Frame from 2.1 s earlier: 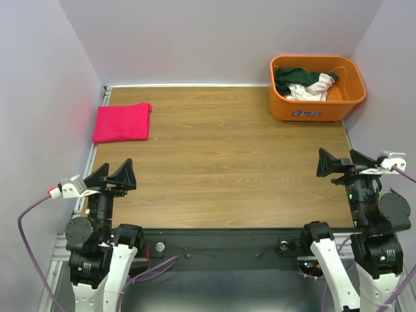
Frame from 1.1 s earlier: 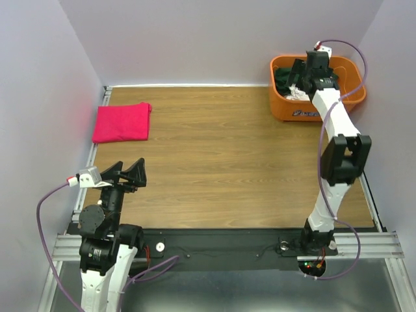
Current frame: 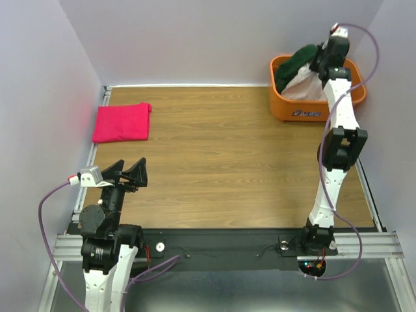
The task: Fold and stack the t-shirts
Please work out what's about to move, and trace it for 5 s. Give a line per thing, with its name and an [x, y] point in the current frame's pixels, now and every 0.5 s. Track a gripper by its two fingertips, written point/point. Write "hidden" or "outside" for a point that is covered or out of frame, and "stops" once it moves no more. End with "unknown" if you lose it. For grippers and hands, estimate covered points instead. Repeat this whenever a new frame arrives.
white t-shirt with green sleeves: [302, 75] [244, 59] [213, 145] [213, 161] [213, 161] [213, 161] [214, 161] [215, 161] [216, 160] [218, 159] [220, 158]
robot's left gripper: [123, 159]/[143, 157] [121, 159]/[142, 156] [120, 159]/[141, 156] [148, 160]/[165, 153] [156, 161]/[176, 157] [161, 172]/[180, 167] [162, 171]/[181, 166] [162, 173]/[180, 167] [160, 177]/[178, 171] [166, 173]/[172, 171] [150, 146]/[150, 146]
robot's right gripper: [314, 61]/[314, 61] [265, 15]/[265, 15] [241, 113]/[252, 112] [250, 149]/[265, 148] [206, 167]/[220, 160] [225, 167]/[225, 167] [254, 161]/[254, 161] [292, 148]/[298, 151] [243, 154]/[257, 153] [268, 151]/[268, 151] [307, 125]/[307, 125]

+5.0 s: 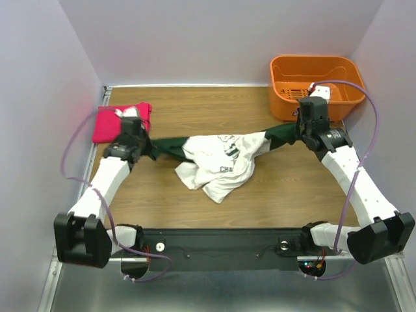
white t-shirt with green sleeves: [220, 158] [204, 128] [203, 131] [214, 154] [208, 153] [205, 153] [204, 153] [204, 156] [209, 161] [213, 167] [215, 169]
robot's left gripper: [150, 146]/[150, 146] [98, 100]/[98, 100] [88, 111]/[88, 111] [124, 121]/[125, 121] [134, 144]/[150, 136] [166, 187]/[182, 181] [181, 189]/[184, 189] [235, 191]/[235, 191] [208, 194]/[211, 191] [199, 164]/[213, 159] [193, 171]/[208, 171]
robot's right gripper: [307, 125]/[307, 125] [334, 81]/[334, 81] [347, 81]/[347, 81] [285, 87]/[286, 87] [262, 119]/[277, 119] [261, 177]/[275, 180] [261, 174]/[265, 175] [254, 122]/[254, 122] [234, 142]/[248, 140] [246, 175]/[259, 175] [249, 173]/[260, 175]

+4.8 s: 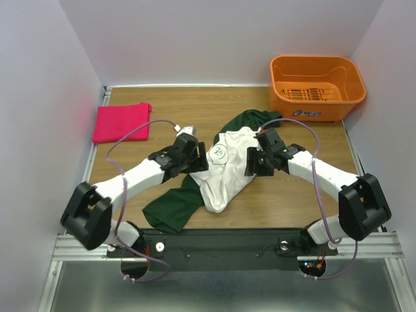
white t-shirt with green sleeves: [215, 169] [215, 170] [214, 170] [200, 166] [192, 163] [190, 162] [190, 162] [191, 161] [197, 160] stops
robot's left gripper: [192, 167]/[208, 165] [196, 168]/[209, 169] [199, 169]/[199, 169] [167, 164]/[167, 164] [151, 156]/[151, 156] [153, 158]/[153, 158] [154, 157]/[154, 157] [154, 157]/[154, 157] [152, 158]/[152, 158] stops
robot's right gripper: [247, 173]/[258, 174] [246, 173]/[257, 176] [247, 177]/[251, 178] [261, 169]/[261, 169] [274, 130]/[285, 132] [232, 181]/[243, 177] [221, 190]/[232, 185] [234, 178]/[234, 178] [257, 152]/[262, 149] [252, 170]/[260, 167] [233, 171]/[241, 168]

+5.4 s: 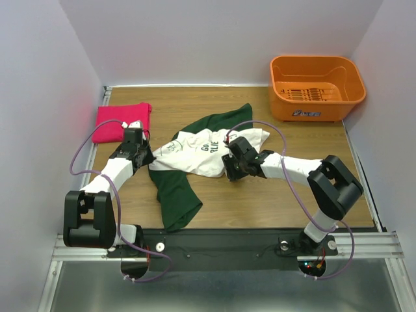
white t-shirt with green sleeves: [200, 159] [200, 159] [200, 159] [192, 161] [187, 163] [187, 163] [187, 163] [190, 159] [201, 148] [201, 148] [205, 147]
robot's left gripper: [151, 158]/[151, 158] [151, 158]/[151, 158] [151, 158]/[151, 158] [137, 160]/[137, 160] [127, 153]/[141, 147] [160, 162]/[178, 157] [147, 171]/[163, 163] [159, 169]/[172, 163] [163, 150]/[177, 144] [154, 185]/[162, 180] [178, 188]/[178, 188]
robot's right gripper: [229, 175]/[237, 172] [227, 176]/[235, 173] [234, 175]/[234, 175] [273, 154]/[278, 152] [251, 164]/[261, 161] [240, 159]/[250, 158] [233, 167]/[241, 168] [249, 158]/[249, 158] [261, 138]/[261, 138] [262, 147]/[262, 147] [263, 146]/[263, 146]

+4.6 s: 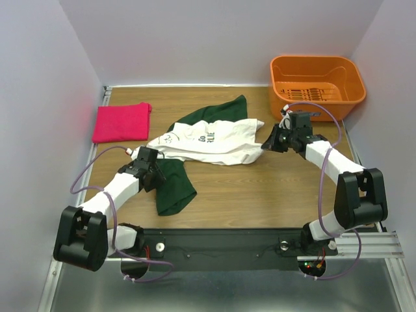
white t-shirt with green sleeves: [201, 148] [205, 147] [213, 151] [210, 152] [209, 153] [209, 153] [202, 144] [206, 124] [210, 123] [210, 131] [208, 136]
robot's left gripper: [155, 186]/[162, 181] [187, 191]/[187, 191] [183, 190]/[193, 184] [150, 179]/[157, 173] [154, 177]/[162, 172] [164, 174]/[164, 174] [123, 130]/[123, 130] [108, 99]/[108, 99] [105, 77]/[105, 77] [131, 53]/[131, 53] [128, 35]/[128, 35]
robot's right gripper: [262, 147]/[262, 147] [263, 146]/[263, 146] [265, 142]/[265, 142] [267, 144]/[267, 144] [267, 145]/[267, 145] [268, 145]/[268, 145] [303, 109]/[303, 109] [318, 79]/[318, 79] [335, 57]/[335, 57] [308, 52]/[308, 52] [323, 34]/[323, 34]

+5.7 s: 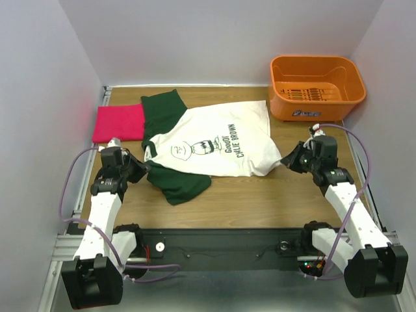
robot's left gripper: [149, 168]/[149, 168] [140, 169]/[140, 169] [139, 174]/[144, 169] [155, 165]/[169, 158] [170, 175]/[181, 171] [173, 152]/[189, 148] [163, 194]/[178, 186] [175, 194]/[177, 193] [177, 162]/[177, 162] [168, 130]/[177, 127] [162, 156]/[174, 152]
robot's right gripper: [281, 160]/[281, 160] [302, 165]/[302, 165] [293, 169]/[301, 175] [246, 172]/[259, 171] [234, 180]/[244, 177] [236, 167]/[247, 165] [200, 184]/[212, 179] [193, 190]/[195, 190] [195, 174]/[196, 173] [211, 153]/[219, 153] [226, 162]/[241, 158]

